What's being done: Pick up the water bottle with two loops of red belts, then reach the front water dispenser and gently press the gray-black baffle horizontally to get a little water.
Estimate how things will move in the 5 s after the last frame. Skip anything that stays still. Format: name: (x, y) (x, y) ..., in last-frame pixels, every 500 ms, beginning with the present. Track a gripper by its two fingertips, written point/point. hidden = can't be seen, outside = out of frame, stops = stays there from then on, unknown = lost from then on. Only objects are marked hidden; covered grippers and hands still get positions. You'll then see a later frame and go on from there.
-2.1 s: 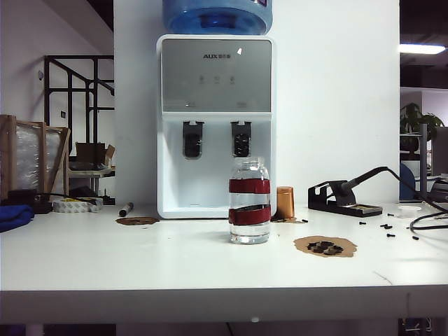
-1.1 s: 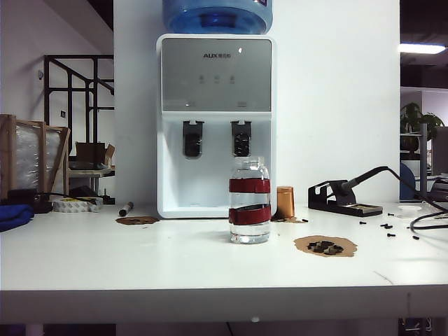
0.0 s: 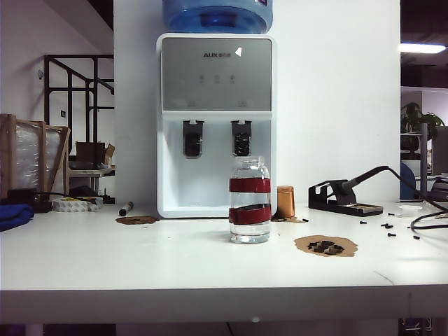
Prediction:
right black gripper: outside outside (365, 51)/(406, 65) (320, 117)/(361, 133) (283, 145)/(319, 163) (262, 156)/(297, 168) (249, 175)/(282, 181) (240, 183)/(271, 187) (232, 185)/(262, 187) (234, 194)/(263, 194) (233, 193)/(264, 193)

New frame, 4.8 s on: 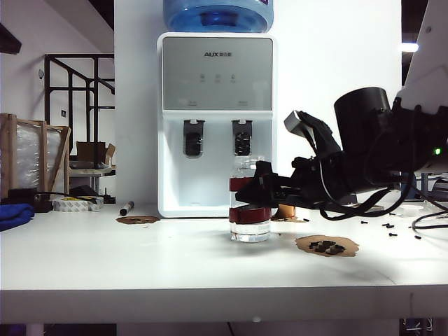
clear bottle with two red bands: (250, 200) (250, 200) (249, 200) (246, 198) (251, 172) (251, 148) (243, 163) (237, 167) (237, 169) (241, 170) (251, 170)
right black gripper: (235, 197)/(265, 196) (230, 187)/(262, 188) (231, 188)/(259, 189) (228, 186)/(255, 187) (233, 160)/(260, 161) (236, 137)/(265, 136) (229, 152)/(257, 150) (222, 156)/(250, 154) (222, 160)/(250, 157) (226, 162)/(254, 158) (236, 161)/(263, 158)
left black gripper: (20, 49)/(0, 45) (20, 49)/(0, 45) (20, 49)/(0, 45) (20, 49)/(0, 45) (20, 51)/(0, 47) (20, 51)/(0, 47) (20, 50)/(0, 46) (20, 51)/(0, 47) (19, 50)/(0, 46) (17, 48)/(0, 44) (18, 29)/(0, 24)

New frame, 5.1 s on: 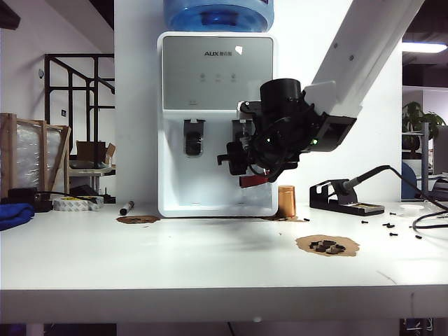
clear bottle with two red bands: (253, 169) (250, 169) (246, 167) (241, 165) (237, 160) (238, 150) (232, 139) (202, 126) (201, 146) (212, 173) (219, 193)
right black gripper: (239, 161)/(266, 158) (235, 160)/(263, 157) (231, 159)/(259, 155) (227, 157)/(254, 153) (221, 151)/(250, 147) (223, 140)/(252, 138) (216, 127)/(246, 128) (184, 110)/(214, 120) (180, 135)/(210, 136) (190, 161)/(220, 161) (197, 179)/(227, 180)
left black gripper: (19, 24)/(0, 20) (19, 14)/(0, 10) (19, 13)/(0, 9) (20, 12)/(0, 8) (20, 12)/(0, 8) outside outside outside outside outside outside

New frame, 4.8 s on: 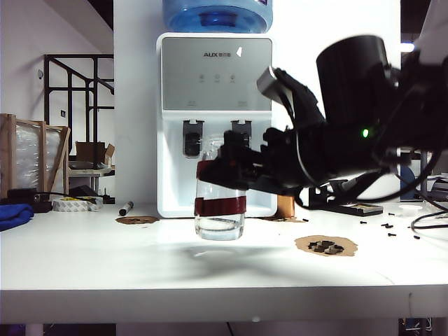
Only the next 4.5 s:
clear bottle with two red bands: (221, 188) (216, 199) (211, 208) stops
right black gripper: (199, 175)/(229, 176) (194, 185)/(224, 186) (189, 191)/(222, 193) (183, 188)/(226, 191) (186, 181)/(230, 187) (199, 167)/(246, 179) (266, 153)/(314, 155) (340, 148)/(389, 143) (386, 148)/(438, 144) outside

